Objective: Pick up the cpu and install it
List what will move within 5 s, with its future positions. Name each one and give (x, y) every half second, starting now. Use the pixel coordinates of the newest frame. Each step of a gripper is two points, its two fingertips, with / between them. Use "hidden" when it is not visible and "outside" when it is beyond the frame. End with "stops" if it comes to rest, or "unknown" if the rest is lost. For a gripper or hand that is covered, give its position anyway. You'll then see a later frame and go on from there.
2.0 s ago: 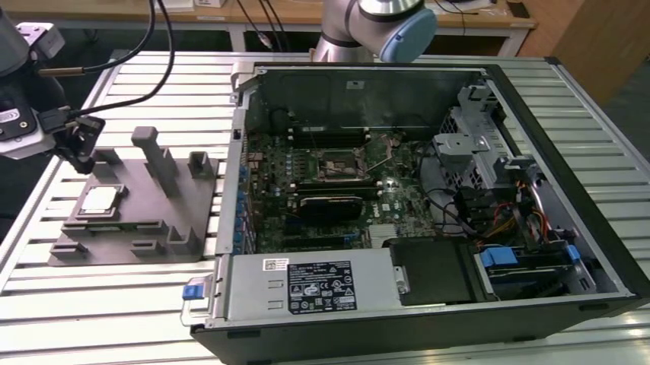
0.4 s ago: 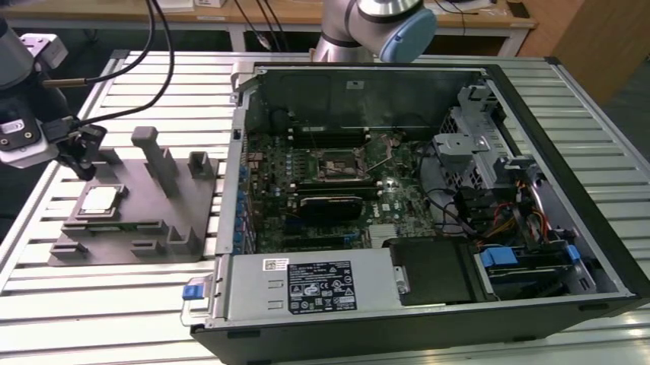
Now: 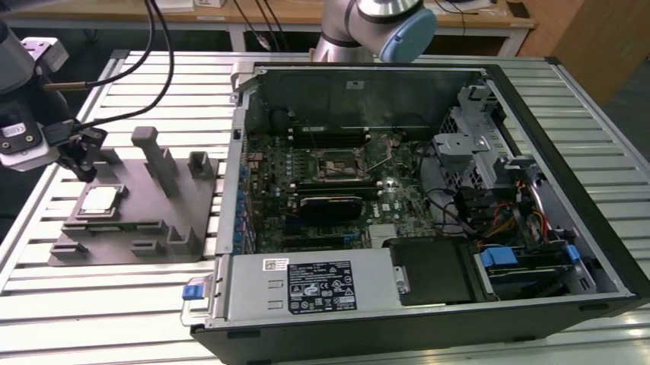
gripper: (96, 180)/(95, 180) (96, 183)/(96, 183) (97, 186)/(97, 186) (98, 189)/(97, 189) (99, 192)/(99, 192) (101, 195)/(101, 195) (102, 197)/(102, 197) (103, 197)/(102, 197) (103, 197)/(102, 197) (109, 198)/(97, 197) (115, 197)/(89, 197)

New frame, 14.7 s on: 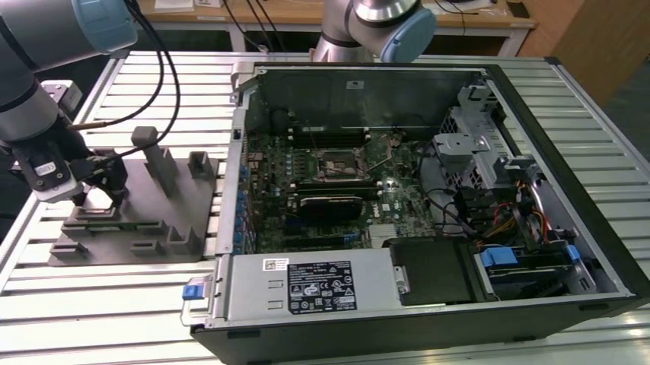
square silver CPU: (100, 200) (100, 200) (100, 200) (99, 200) (99, 200) (98, 199) (97, 196) (94, 193) (91, 190) (88, 187) (85, 183)
gripper: (123, 201)/(89, 202) (123, 201)/(89, 202) (120, 202)/(93, 203) (120, 202)/(93, 203) (120, 202)/(93, 203) (119, 201)/(92, 201) (118, 199)/(90, 199) (116, 196)/(88, 197) (114, 194)/(85, 194) (112, 191)/(83, 191) (109, 187)/(80, 188)

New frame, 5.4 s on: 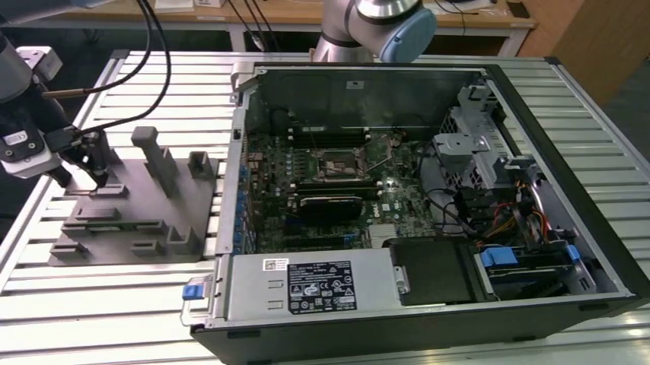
square silver CPU: (82, 180) (79, 176) (76, 172) (72, 168) (68, 163) (63, 158) (58, 153) (52, 148) (47, 142) (42, 136) (36, 129)
gripper: (107, 185)/(77, 185) (105, 181)/(74, 182) (102, 178)/(71, 178) (99, 173)/(67, 174) (95, 169)/(64, 170) (91, 164)/(59, 164) (87, 158)/(54, 159) (83, 153)/(49, 153) (79, 147)/(44, 148) (75, 142)/(40, 142) (71, 136)/(35, 137)

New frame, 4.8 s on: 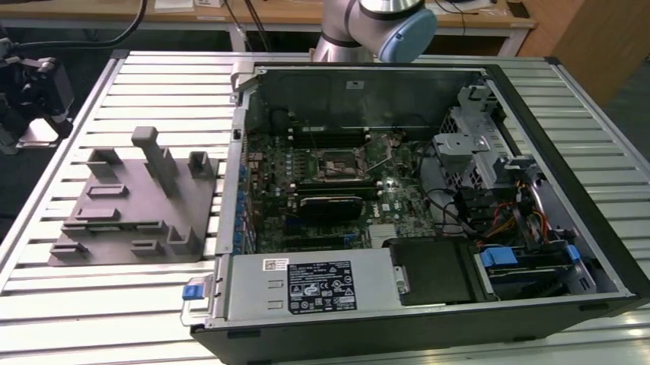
square silver CPU: (39, 132) (33, 125) (27, 118) (22, 112) (16, 105) (10, 97) (4, 89) (1, 80) (0, 72) hidden hidden
gripper: (72, 139)/(37, 139) (68, 133)/(32, 134) (63, 126)/(26, 127) (58, 119)/(20, 120) (52, 112)/(14, 113) (47, 105)/(8, 105) (42, 98)/(2, 98) (36, 90)/outside (31, 83)/outside (26, 75)/outside (21, 69)/outside

